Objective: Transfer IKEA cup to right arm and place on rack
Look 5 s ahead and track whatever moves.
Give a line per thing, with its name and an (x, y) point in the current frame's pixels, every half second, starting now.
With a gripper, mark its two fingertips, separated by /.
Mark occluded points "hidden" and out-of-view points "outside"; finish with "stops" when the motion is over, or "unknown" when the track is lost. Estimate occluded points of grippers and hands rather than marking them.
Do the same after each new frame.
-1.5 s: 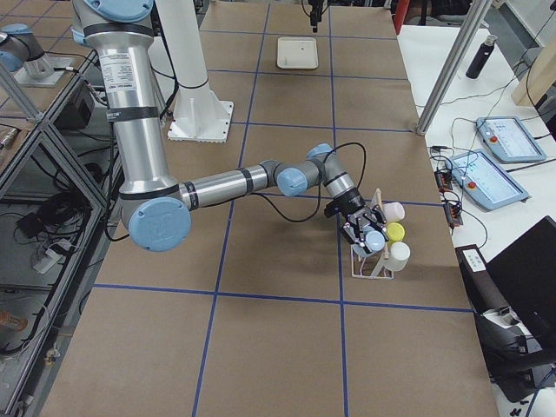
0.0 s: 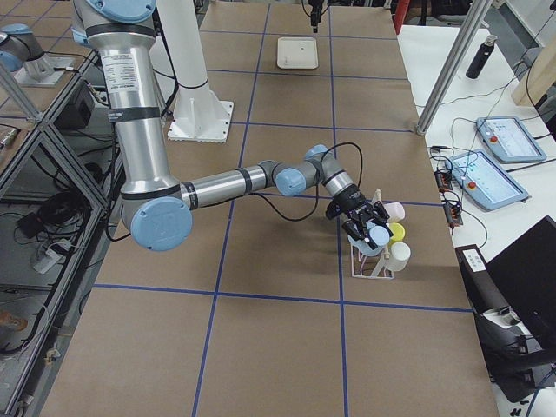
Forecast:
light blue cup: (374, 241) (373, 241) (370, 242) (364, 245) (359, 249) stops
robot's left gripper: (320, 22)/(316, 32) (319, 22)/(316, 32) (319, 22)/(316, 32) (319, 22)/(316, 32) (319, 22)/(316, 32) (319, 21)/(315, 31) (317, 13)/(312, 23) outside/(312, 5) outside outside outside
robot's right gripper: (377, 248)/(391, 238) (376, 249)/(390, 238) (375, 247)/(389, 237) (372, 246)/(391, 231) (373, 238)/(392, 223) (375, 232)/(398, 215) (354, 237)/(386, 229) (342, 238)/(375, 240) (330, 249)/(354, 265) (304, 261)/(318, 287) (281, 278)/(288, 308)

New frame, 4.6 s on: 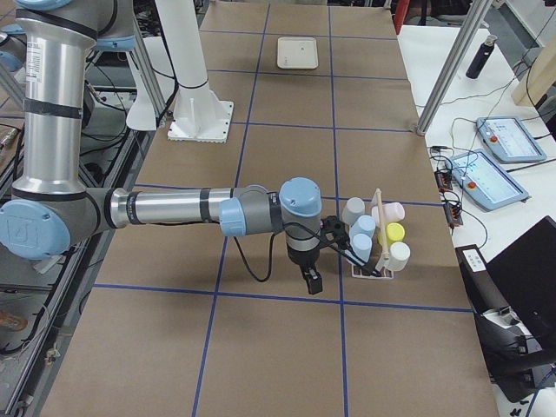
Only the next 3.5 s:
robot's right gripper: (300, 263)/(313, 289) (280, 280)/(287, 311) (273, 292)/(278, 324) (264, 298)/(268, 331) (267, 294)/(271, 325) (272, 287)/(277, 319) (273, 287)/(279, 318) (276, 286)/(283, 317)

